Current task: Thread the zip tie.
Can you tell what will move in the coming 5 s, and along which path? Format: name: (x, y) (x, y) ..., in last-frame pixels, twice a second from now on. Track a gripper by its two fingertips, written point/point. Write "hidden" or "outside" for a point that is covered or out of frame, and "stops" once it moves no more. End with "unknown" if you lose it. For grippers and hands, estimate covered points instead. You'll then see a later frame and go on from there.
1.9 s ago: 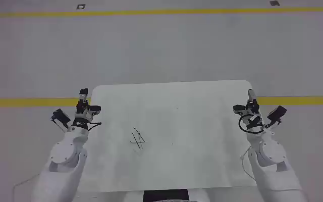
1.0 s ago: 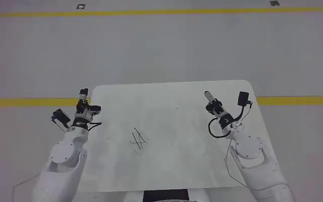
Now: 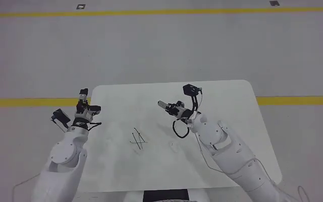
robot's right gripper: (157, 102)/(176, 106) (156, 103)/(175, 105) (129, 123)/(152, 113) (128, 123)/(152, 113) (127, 150)/(148, 133) (127, 151)/(148, 133) (119, 154)/(141, 137) (122, 156)/(144, 138) (123, 158)/(144, 139) (124, 152)/(141, 138) (130, 146)/(139, 140)

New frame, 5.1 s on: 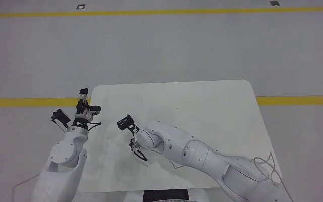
black zip tie: (136, 141) (136, 141) (136, 141) (136, 141) (134, 139) (136, 132) (138, 125) (139, 118) (139, 104) (138, 103) (137, 100)
robot's left gripper: (96, 107)/(84, 89) (96, 107)/(84, 89) (96, 107)/(84, 89) (96, 107)/(84, 89) (96, 107)/(84, 89) (96, 107)/(84, 89) (98, 103)/(87, 88) (100, 99)/(100, 92) (105, 98)/(126, 106) (109, 98)/(133, 111) (111, 104)/(136, 122)
robot's right gripper: (131, 145)/(138, 140) (133, 141)/(135, 139) (131, 143)/(137, 138) (134, 140)/(134, 140) (130, 139)/(131, 139) (135, 131)/(136, 131) (136, 124)/(136, 124) (138, 116)/(138, 116) (138, 102)/(138, 102) (138, 101)/(138, 101) (136, 97)/(136, 97)

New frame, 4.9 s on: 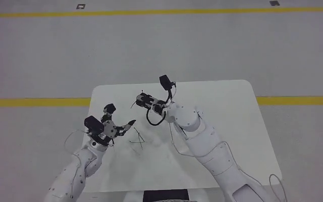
black zip tie: (137, 99) (134, 102) (134, 102) (133, 104) (132, 105) (131, 106) (130, 107) (129, 109) (127, 110) (125, 110) (120, 109)
robot's left gripper: (111, 104)/(136, 122) (118, 104)/(141, 125) (117, 103)/(140, 122) (125, 106)/(135, 115) (128, 108)/(133, 112) (130, 110)/(130, 110) (130, 110)/(130, 110) (128, 112)/(128, 112) (129, 112)/(129, 112) (125, 112)/(125, 112) (121, 110)/(121, 110)
robot's right gripper: (136, 97)/(136, 97) (132, 100)/(133, 100) (133, 100)/(133, 100) (132, 101)/(132, 101) (130, 103)/(130, 103) (130, 104)/(130, 104) (130, 104)/(131, 104) (130, 101)/(144, 109) stops

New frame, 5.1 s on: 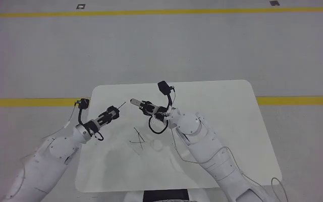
black zip tie: (118, 109) (115, 111) (113, 114) (113, 118) (113, 118) (113, 118) (113, 118) (115, 118) (115, 118) stops
robot's left gripper: (118, 110)/(118, 110) (113, 116)/(113, 116) (108, 119)/(108, 119) (109, 121)/(108, 121) (109, 121)/(108, 121) (109, 121)/(108, 121) (109, 121)/(108, 121) (109, 121)/(109, 121) (115, 127)/(103, 112) (117, 128)/(103, 111) (117, 120)/(114, 117)
robot's right gripper: (130, 100)/(145, 108) (130, 100)/(145, 108) (131, 106)/(137, 115) (127, 110)/(129, 121) (125, 109)/(122, 122) (121, 112)/(119, 118) (121, 113)/(120, 116) (121, 114)/(121, 114) (118, 116)/(118, 116) (118, 118)/(118, 118) (118, 120)/(118, 120)

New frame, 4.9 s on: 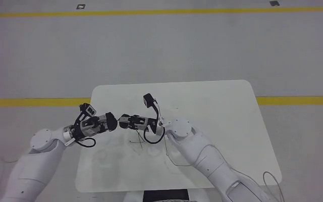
black zip tie: (117, 120) (120, 117) (117, 119) (114, 120) (113, 121) (110, 121) (106, 121) (107, 120) (105, 118) (103, 117) (100, 115)
robot's left gripper: (117, 122)/(111, 115) (114, 118)/(114, 117) (118, 122)/(115, 118) (118, 122)/(116, 119) (117, 120)/(117, 120) (114, 120)/(114, 120) (110, 121)/(110, 121) (112, 119)/(111, 119) (109, 117)/(109, 117) (108, 115)/(108, 115) (101, 112)/(101, 112)
robot's right gripper: (118, 119)/(118, 120) (122, 116)/(122, 116) (120, 117)/(120, 117) (117, 120)/(117, 120) (117, 121)/(117, 121) (119, 116)/(121, 122) (124, 114)/(128, 126) (127, 112)/(130, 125) stops

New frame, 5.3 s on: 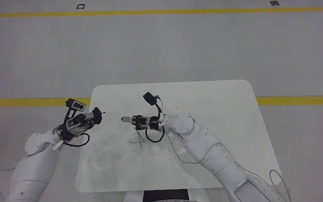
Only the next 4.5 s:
black zip tie: (139, 135) (139, 135) (139, 135) (139, 135) hidden hidden hidden hidden hidden (137, 128)
robot's right gripper: (121, 119)/(136, 124) (119, 138)/(142, 134) (118, 143)/(143, 134) (118, 144)/(143, 134) (120, 145)/(144, 133) (126, 142)/(139, 135) (131, 142)/(141, 135) (134, 139)/(140, 136) (137, 136)/(137, 136) (133, 132)/(133, 132)

